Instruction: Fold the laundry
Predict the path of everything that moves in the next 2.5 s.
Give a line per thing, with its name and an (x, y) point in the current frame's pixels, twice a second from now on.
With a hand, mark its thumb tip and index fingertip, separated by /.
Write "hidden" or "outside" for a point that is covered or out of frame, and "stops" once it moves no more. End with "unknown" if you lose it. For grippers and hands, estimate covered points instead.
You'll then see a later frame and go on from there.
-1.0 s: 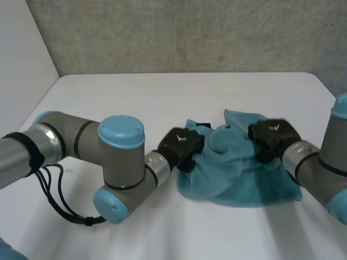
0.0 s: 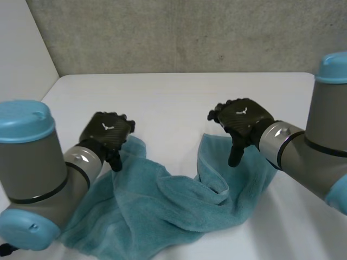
teal towel: (163, 198) (155, 196) (155, 196) (161, 78) (169, 133) (182, 144)
left hand: (118, 168)/(133, 127) (113, 166)/(127, 134) (113, 165)/(125, 143) outside (82, 152)/(89, 119) (72, 152)/(79, 116)
right hand: (232, 164)/(209, 118) (223, 170)/(188, 136) (216, 168)/(190, 155) outside (249, 169)/(234, 144) (267, 157)/(254, 119)

